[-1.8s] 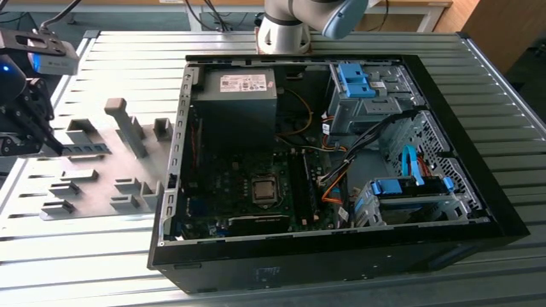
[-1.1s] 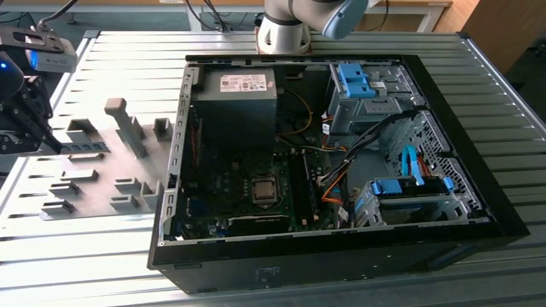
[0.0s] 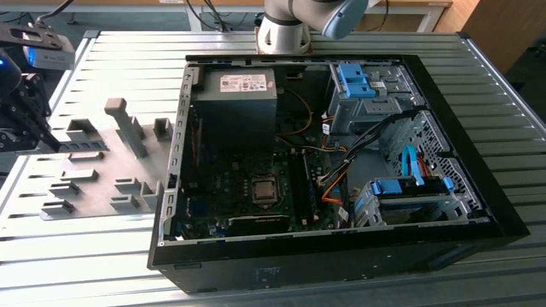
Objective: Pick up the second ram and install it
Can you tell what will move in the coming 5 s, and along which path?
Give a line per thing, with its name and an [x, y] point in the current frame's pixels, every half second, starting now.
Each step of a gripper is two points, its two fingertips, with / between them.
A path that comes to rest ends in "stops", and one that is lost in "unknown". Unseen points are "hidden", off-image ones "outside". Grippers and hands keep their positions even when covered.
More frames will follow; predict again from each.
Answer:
green RAM stick: [60, 148] [59, 146] [57, 145] [56, 144] [55, 142] [53, 140] [52, 139] [51, 138] [49, 136] stops
gripper: [54, 154]/[53, 156] [54, 153]/[53, 155] [53, 152]/[52, 154] [51, 150]/[50, 153] [50, 149]/[48, 151] [48, 147]/[47, 150] [46, 146]/[45, 148] [45, 144]/[44, 147] [44, 143]/[43, 146] stops

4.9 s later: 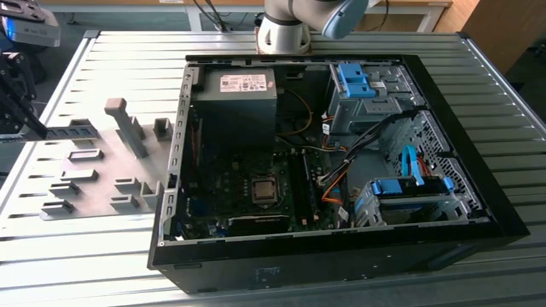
green RAM stick: [47, 134] [45, 132] [43, 129] [40, 127] [38, 124] [35, 121] [32, 118] [29, 115] [26, 112] [23, 109] [22, 107]
gripper: [41, 141]/[40, 143] [40, 139]/[39, 142] [38, 137]/[37, 140] [35, 135]/[34, 137] [32, 132]/[31, 134] [29, 129]/[28, 132] [26, 126]/[25, 129] [24, 123]/[22, 126] [21, 120]/[19, 123] [18, 118]/[17, 120] [15, 115]/[14, 118]

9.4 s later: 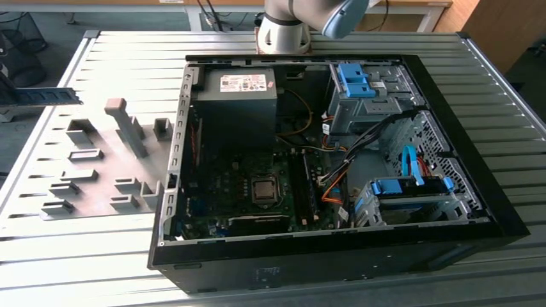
green RAM stick: [20, 97] [22, 97] [24, 97] [26, 97] [29, 97] [30, 97] [32, 97] [34, 97] [35, 97] stops
gripper: [15, 107]/[14, 110] [17, 107]/[16, 110] [20, 107]/[19, 110] [22, 107]/[21, 110] [24, 107]/[23, 110] [26, 107]/[25, 109] [28, 107]/[27, 109] [30, 107]/[28, 109] [31, 107]/[30, 109] stops

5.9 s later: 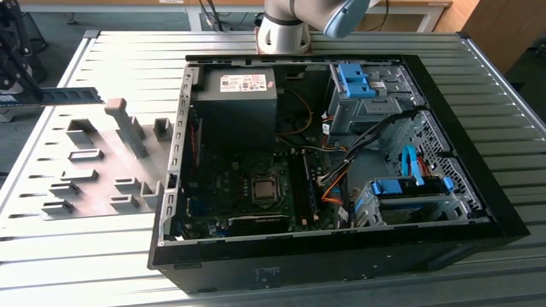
green RAM stick: [42, 96] [43, 96] [45, 96] [47, 96] [49, 96] [50, 96] [52, 96] [54, 96] [56, 96] stops
gripper: [38, 107]/[36, 109] [39, 107]/[38, 109] [42, 107]/[40, 109] [44, 106]/[42, 109] [45, 106]/[44, 109] [47, 106]/[46, 109] [49, 106]/[48, 109] [51, 106]/[50, 109] [53, 106]/[52, 109] stops

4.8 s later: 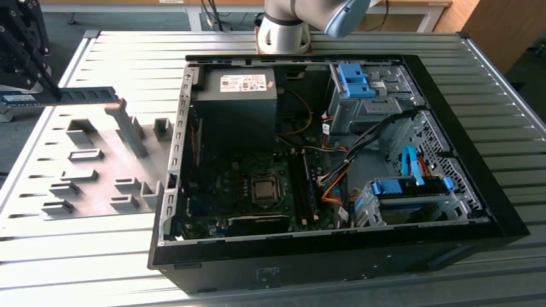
green RAM stick: [59, 96] [60, 96] [62, 96] [64, 96] [66, 96] [68, 96] [71, 96] [74, 96] [77, 96] [80, 96] [83, 96]
gripper: [56, 106]/[55, 109] [58, 106]/[56, 109] [59, 106]/[58, 109] [61, 106]/[60, 109] [63, 106]/[62, 108] [65, 106]/[64, 108] [67, 106]/[66, 108] [69, 106]/[68, 108] [72, 106]/[71, 108] [75, 106]/[74, 108] [80, 105]/[79, 108]

